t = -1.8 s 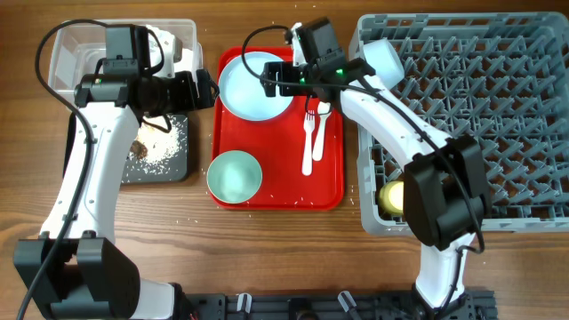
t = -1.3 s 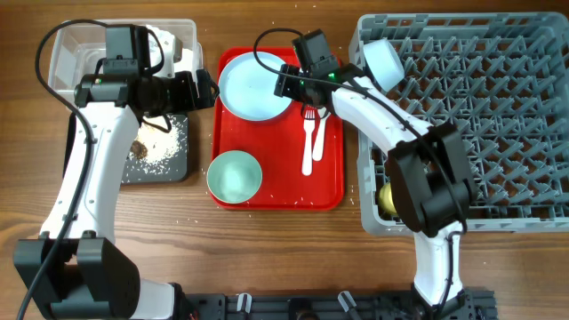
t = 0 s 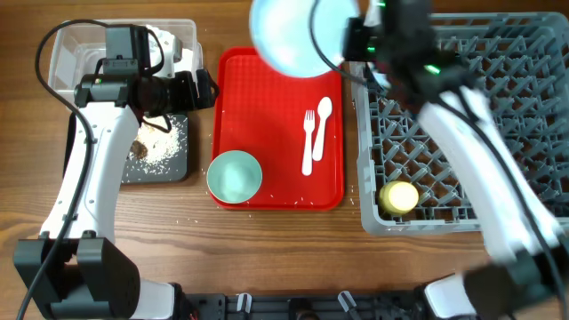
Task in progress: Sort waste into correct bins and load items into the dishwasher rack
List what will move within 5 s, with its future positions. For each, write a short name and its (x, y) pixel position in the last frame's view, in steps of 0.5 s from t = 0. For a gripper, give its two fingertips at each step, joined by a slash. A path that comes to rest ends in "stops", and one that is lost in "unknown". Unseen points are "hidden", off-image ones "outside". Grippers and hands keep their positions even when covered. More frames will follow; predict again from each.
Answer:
light blue plate: (304, 27) (429, 57) (434, 53) (438, 49) (434, 58) (437, 66) (439, 71) stops
mint green bowl: (235, 177) (235, 177) (235, 177) (235, 177) (235, 177) (235, 177) (235, 177) (235, 177) (235, 177) (235, 177) (258, 144)
robot's right gripper: (362, 22)/(363, 22) (491, 67)/(491, 67) (527, 33)/(527, 33) (500, 26)/(501, 26) (477, 33)/(478, 33) (441, 43)/(477, 30) (374, 20)/(421, 10) (262, 118)/(281, 119) (254, 158)/(272, 159) (251, 163)/(269, 163) (262, 168)/(263, 168)

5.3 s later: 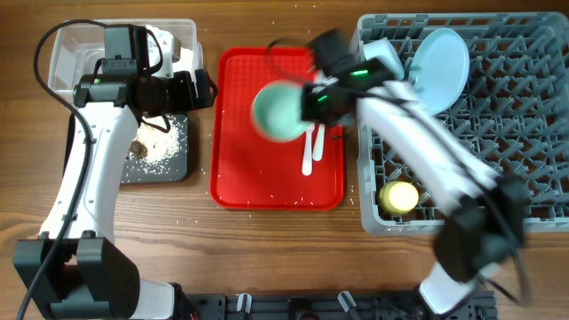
mint green bowl: (282, 111) hidden (427, 92) (424, 96) (421, 101) hidden hidden (390, 128) stops
white plastic fork: (308, 142) (308, 142) (308, 142) (308, 142) (308, 142) (308, 142) (308, 142) (308, 142) (307, 142) (319, 143) (378, 144)
robot's right gripper: (309, 116)/(309, 116) (458, 105)/(459, 105) (441, 79)/(442, 79) (428, 87)/(428, 87) (419, 105)/(423, 101) (372, 139)/(401, 112) (284, 87)/(325, 67) (285, 119)/(307, 118) (297, 132)/(314, 134) (305, 136)/(307, 136) (300, 123)/(301, 123)

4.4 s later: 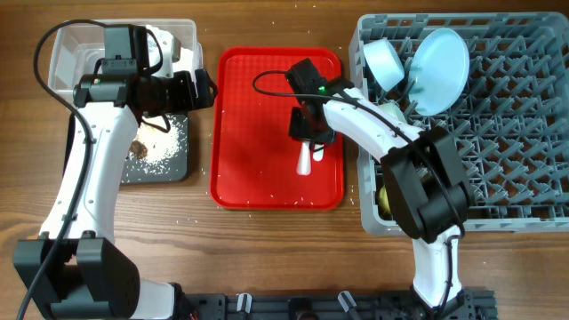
white plastic fork: (307, 142) (366, 144) (426, 146) (457, 148) (449, 153) (435, 160) (421, 161) (421, 161) hidden (421, 161) (421, 161)
white plastic spoon: (322, 129) (322, 129) (322, 129) (322, 129) (322, 129) (322, 129) (322, 129) (322, 129) (319, 128) (331, 123) (403, 118)
robot's right gripper: (305, 136)/(309, 137) (299, 128)/(300, 128) (411, 95)/(413, 96) (460, 139)/(462, 140) (454, 131)/(456, 132) (430, 143)/(452, 145) (350, 60)/(370, 60) (309, 100)/(330, 102) (313, 119)/(328, 121) (312, 116)/(314, 116) (427, 92)/(430, 92)

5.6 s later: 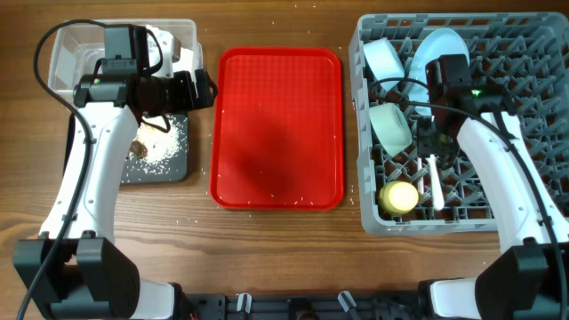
robot's left gripper: (176, 98)/(216, 91) (176, 98)/(216, 91) (176, 98)/(216, 91) (176, 97)/(216, 91) (176, 97)/(216, 91) (176, 97)/(216, 91) (176, 97)/(216, 91) (166, 89)/(209, 85) (154, 155)/(200, 160) (150, 168)/(196, 170) (150, 168)/(196, 170)
robot's right gripper: (431, 148)/(458, 147) (408, 116)/(462, 114) (399, 107)/(449, 116) (393, 116)/(446, 101) (386, 168)/(434, 154) stops

